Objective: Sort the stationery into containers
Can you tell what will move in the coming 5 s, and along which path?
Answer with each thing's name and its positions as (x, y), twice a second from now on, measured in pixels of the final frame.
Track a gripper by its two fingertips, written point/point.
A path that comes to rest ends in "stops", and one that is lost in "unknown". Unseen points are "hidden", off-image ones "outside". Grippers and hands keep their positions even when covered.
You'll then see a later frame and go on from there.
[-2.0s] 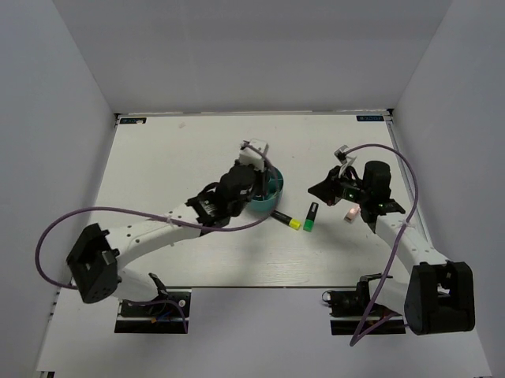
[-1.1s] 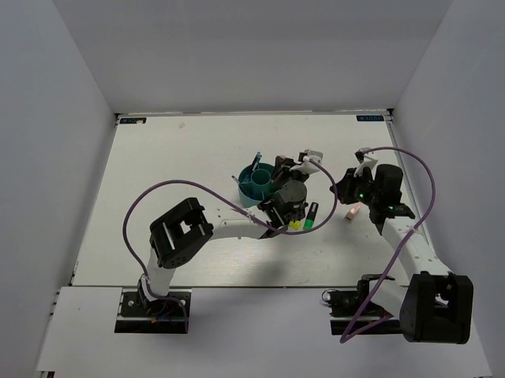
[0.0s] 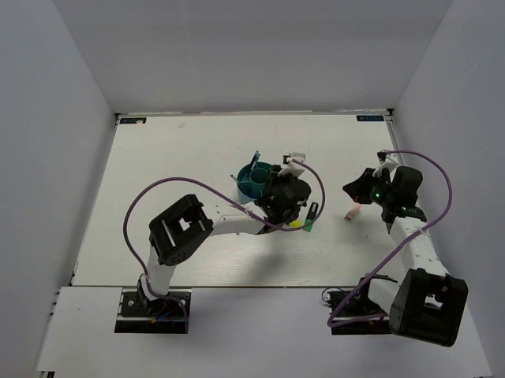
small pink and white stapler: (353, 213) (353, 213) (353, 213) (353, 213) (353, 213) (353, 213) (328, 194) (299, 171) (271, 155) (266, 159) (268, 166)
robot's left gripper: (270, 170)/(277, 170) (266, 175)/(279, 177) (276, 177)/(286, 178) (240, 172)/(266, 174) (168, 218)/(195, 215) (165, 232)/(190, 225) stops
robot's right gripper: (344, 186)/(344, 186) (346, 186)/(346, 186) (342, 187)/(356, 189) (357, 192)/(360, 192) (355, 207)/(367, 210) (349, 209)/(362, 212) (352, 212)/(355, 213) (317, 159)/(320, 158) (273, 158)/(274, 156) (270, 165)/(272, 162) (266, 169)/(270, 163)

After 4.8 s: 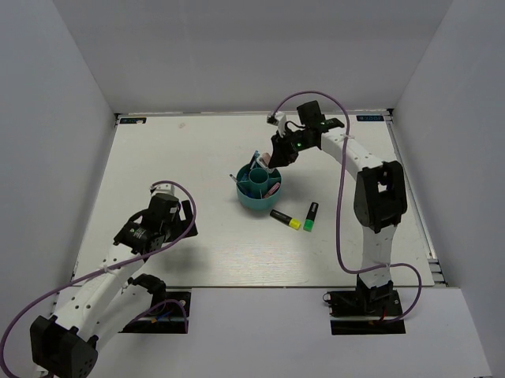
small pink and white stapler: (265, 161) (272, 173) stops
green-capped black highlighter: (311, 217) (311, 217) (311, 217) (311, 217) (311, 217) (312, 216) (311, 207) (288, 177) (257, 157) (254, 165) (256, 168)
robot's right gripper: (269, 166)/(270, 163) (268, 169)/(271, 164) (295, 172)/(308, 164) (311, 206)/(325, 206) (306, 213)/(316, 214) (308, 212)/(316, 213) (310, 211)/(316, 212) (289, 156)/(294, 155) (248, 156)/(250, 153) (248, 162)/(250, 159) (252, 167)/(256, 160)

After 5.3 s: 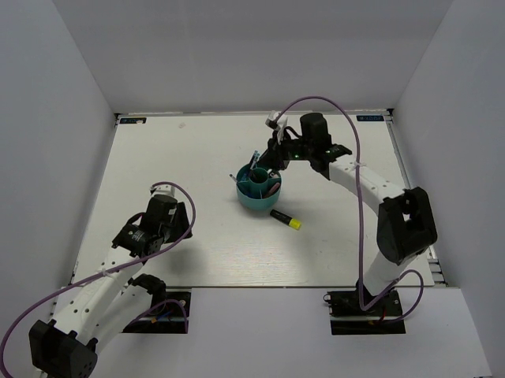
yellow-capped black highlighter: (286, 220) (286, 220) (286, 220) (286, 220) (286, 220) (286, 220) (286, 220) (286, 220) (286, 219) (288, 220) (298, 231)
robot's left gripper: (173, 231)/(189, 228) (171, 231)/(195, 227) (171, 232)/(196, 228) (172, 232)/(197, 228) (174, 232)/(198, 228) (183, 231)/(207, 232) stops
robot's right gripper: (258, 161)/(258, 160) (293, 183)/(298, 178) (294, 208)/(299, 202) (294, 209)/(299, 203) (293, 210)/(299, 204) (295, 211)/(301, 204) (293, 212)/(300, 203) (285, 219)/(292, 210) (281, 221)/(287, 211) (282, 218)/(285, 213) (293, 237)/(295, 228)

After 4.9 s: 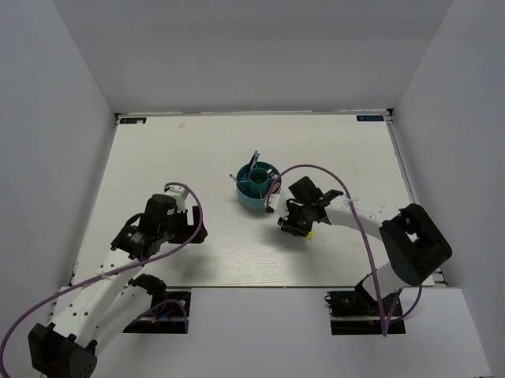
yellow-capped black highlighter: (297, 231) (300, 233) (302, 235) (282, 211) (249, 171) (245, 157) (247, 155) (253, 163) (256, 165) (256, 167) (257, 169)
robot's right gripper: (293, 233)/(294, 228) (289, 240)/(291, 225) (289, 236)/(290, 231) (269, 206)/(270, 201) (234, 166)/(237, 161) (234, 152)/(238, 149) (238, 147)/(241, 143) (243, 157)/(247, 154) (247, 157)/(251, 154) (249, 161)/(253, 157) (249, 164)/(257, 156)

